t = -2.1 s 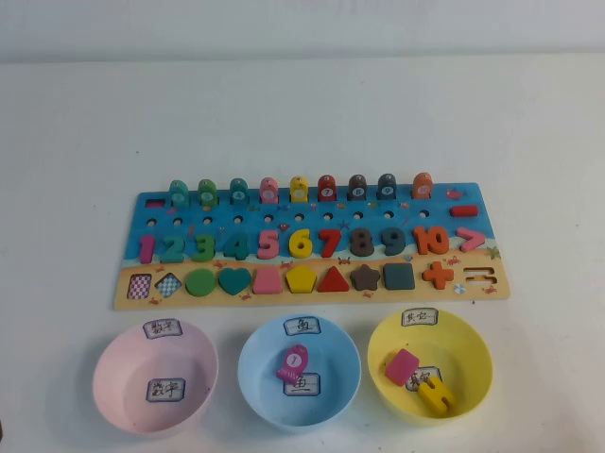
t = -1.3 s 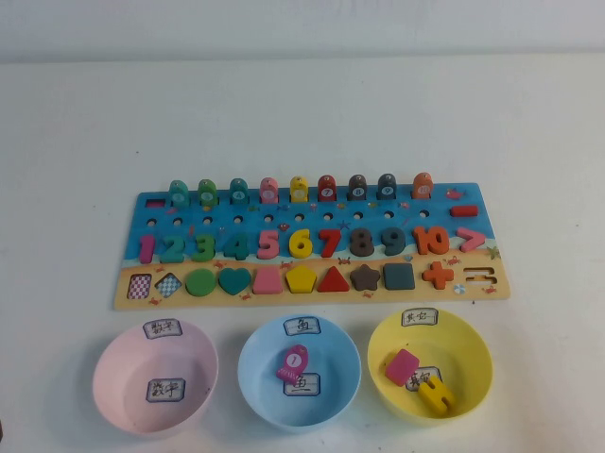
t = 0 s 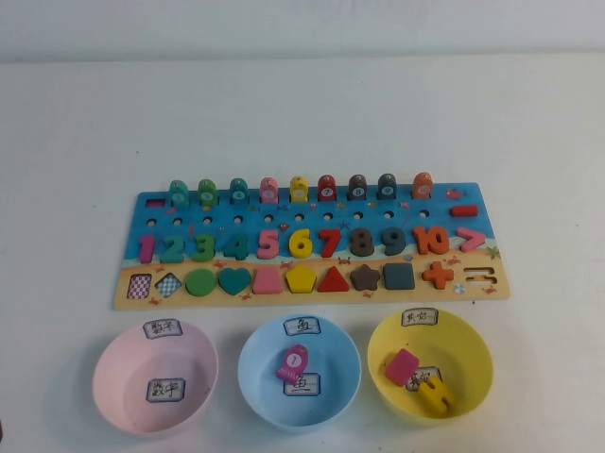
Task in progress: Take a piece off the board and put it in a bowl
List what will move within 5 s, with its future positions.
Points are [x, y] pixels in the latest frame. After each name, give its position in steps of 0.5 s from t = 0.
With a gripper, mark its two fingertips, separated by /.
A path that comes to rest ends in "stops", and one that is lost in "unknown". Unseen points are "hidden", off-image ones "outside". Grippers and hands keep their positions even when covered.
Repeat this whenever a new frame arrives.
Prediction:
robot's right gripper: outside [603, 355]/[603, 355] [487, 349]/[487, 349] [423, 295]/[423, 295] [453, 261]/[465, 258] [429, 247]/[462, 241] [424, 239]/[456, 235] [420, 242]/[451, 239] stops

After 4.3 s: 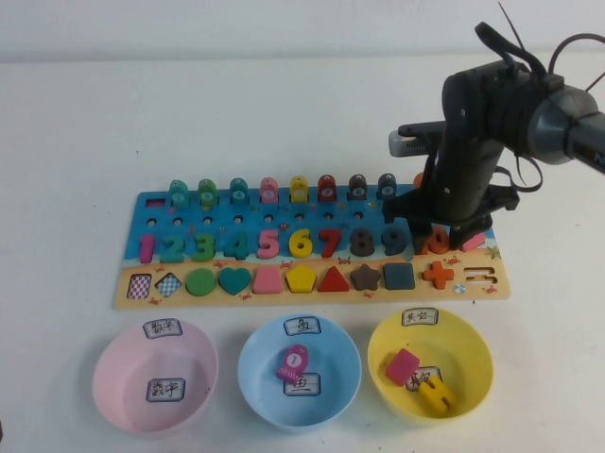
orange number 10 piece: [431, 240] [432, 235] [433, 230] [427, 220] [333, 241] [195, 350] [181, 383] [176, 381] [167, 384] [159, 387] [152, 390]
robot's right gripper: [421, 246]/[451, 243] [422, 244]/[450, 241] [419, 233]/[446, 231] [423, 216]/[452, 212] [329, 253]/[357, 240] [184, 358]/[213, 337] [171, 394]/[198, 370] [167, 389]/[193, 365] [169, 391]/[195, 367] [156, 383]/[188, 354] [137, 365]/[151, 353]

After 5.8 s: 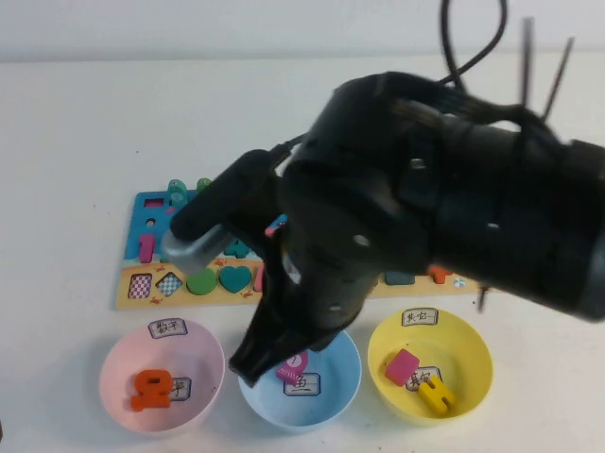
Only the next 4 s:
robot's right gripper: [301, 326]/[301, 325] [430, 316]/[430, 316] [568, 359]/[568, 358] outside outside outside outside outside outside

